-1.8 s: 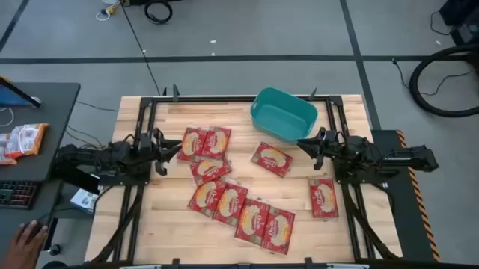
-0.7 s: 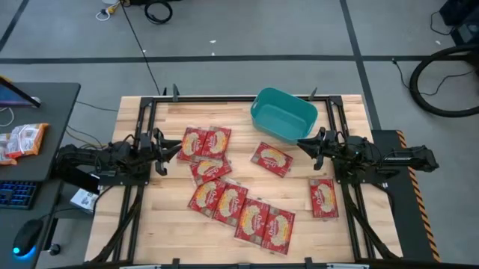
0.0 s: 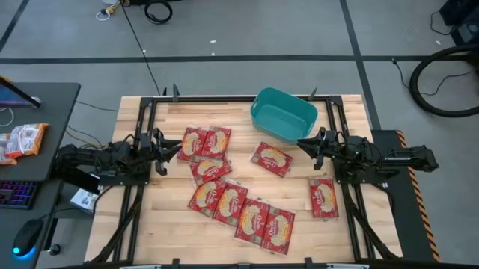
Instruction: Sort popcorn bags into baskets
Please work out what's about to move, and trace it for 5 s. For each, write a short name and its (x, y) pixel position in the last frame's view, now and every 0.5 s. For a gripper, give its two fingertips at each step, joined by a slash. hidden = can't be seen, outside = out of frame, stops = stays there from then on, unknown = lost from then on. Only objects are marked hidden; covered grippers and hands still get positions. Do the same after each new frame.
red popcorn bag: (210, 170) (210, 170) (210, 170) (210, 170) (210, 170) (210, 170) (210, 170) (210, 168) (208, 169) (218, 165) (245, 143)
robot's left gripper: (182, 141)/(182, 146) (177, 139)/(176, 143) (190, 156)/(190, 160) (198, 161)/(199, 167) (205, 169)/(207, 179) (219, 171)/(221, 181) (221, 169)/(224, 178) (217, 167)/(220, 176) (216, 169)/(217, 171) (224, 172)/(225, 173) (254, 148)/(254, 149)
robot's right gripper: (297, 144)/(297, 140) (297, 144)/(297, 140) (299, 140)/(299, 137) (299, 140)/(299, 137) (288, 147)/(289, 143) (274, 157)/(275, 153) (278, 163)/(278, 159) (280, 164)/(280, 159) (280, 167)/(280, 162) (280, 167)/(280, 162) (287, 168)/(287, 163)

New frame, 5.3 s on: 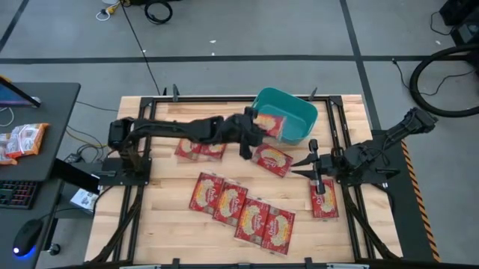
red popcorn bag: (265, 126) (283, 120) (289, 117) (284, 119) (280, 128) stops
red popcorn bag: (272, 159) (272, 159) (272, 159) (272, 159) (272, 159) (272, 159) (272, 159) (272, 159) (272, 159) (273, 150) (274, 141)
robot's left gripper: (267, 131)/(267, 132) (282, 125)/(282, 126) (289, 122)/(289, 122) (285, 118)/(282, 123) (282, 129)/(279, 137) (278, 152)/(274, 161) (274, 159)/(270, 170) (273, 164)/(268, 174) (270, 167)/(268, 171) (268, 165)/(268, 165) (270, 148)/(270, 148)

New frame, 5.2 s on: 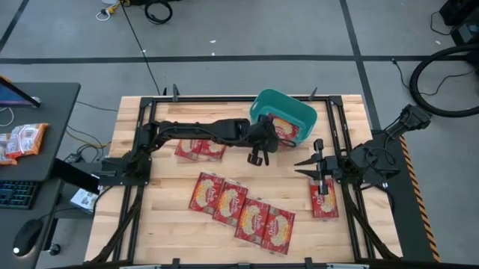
red popcorn bag: (274, 137) (283, 121) (279, 121) (276, 119) stops
red popcorn bag: (215, 143) (215, 143) (215, 143) (215, 143) (215, 143) (215, 143) (215, 143) (215, 142) (216, 142) (217, 140) (232, 139)
robot's left gripper: (272, 140)/(272, 140) (281, 120)/(281, 120) (280, 115)/(278, 119) (264, 130)/(263, 137) (234, 149)/(234, 155) (230, 148)/(231, 155) (227, 142)/(232, 151) (222, 141)/(229, 150) (218, 141)/(222, 148) (217, 147)/(217, 147) (233, 144)/(233, 144)

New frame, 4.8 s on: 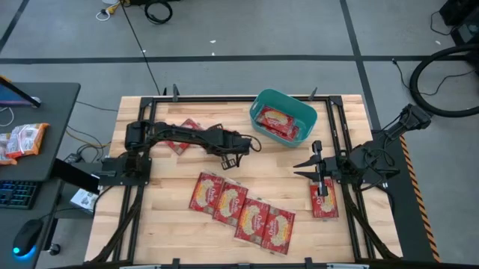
red popcorn bag: (219, 140) (253, 139) (276, 126) (280, 119) (282, 114) (282, 116) (282, 122) stops
robot's left gripper: (225, 146)/(225, 146) (252, 145)/(252, 145) (272, 133)/(272, 133) (280, 122)/(280, 122) (280, 119)/(280, 119) (279, 119)/(278, 123) (267, 135)/(266, 142) (240, 151)/(239, 156) (217, 149)/(218, 154) (191, 139)/(196, 146) (188, 136)/(194, 144)

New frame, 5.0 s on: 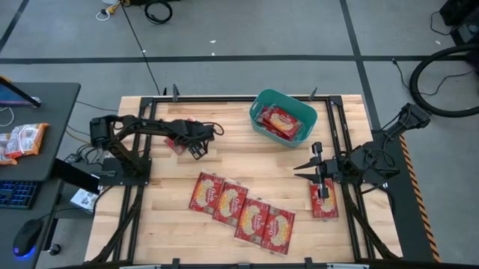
red popcorn bag: (184, 137) (184, 136) (184, 135) (220, 134) (260, 134) (280, 125) (280, 113) (280, 114) (278, 119) stops
robot's left gripper: (189, 136)/(195, 144) (188, 136)/(192, 142) (190, 140)/(190, 141) (220, 139)/(221, 140) (256, 143)/(256, 143) (276, 131)/(276, 132) (278, 117)/(278, 118) (275, 116)/(275, 117) (269, 114)/(270, 121) (254, 138)/(254, 145) (224, 182)/(224, 189)

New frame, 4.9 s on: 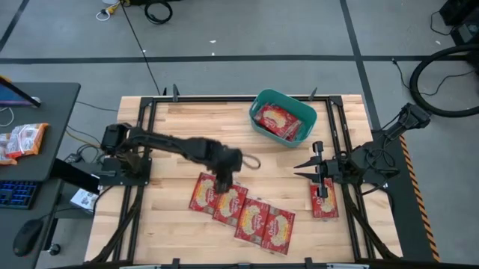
red popcorn bag: (207, 193) (207, 193) (207, 193) (207, 193) (209, 191) (214, 185) (236, 168) (251, 130) (266, 105) (266, 100) (269, 106)
robot's left gripper: (230, 173)/(230, 180) (205, 196)/(204, 203) (197, 206)/(194, 217) (197, 203)/(194, 214) (194, 205)/(193, 208) (198, 200)/(198, 200) (227, 171)/(227, 171) (251, 132)/(251, 132) (265, 113)/(265, 113) (265, 105)/(266, 105) (269, 113)/(269, 113)

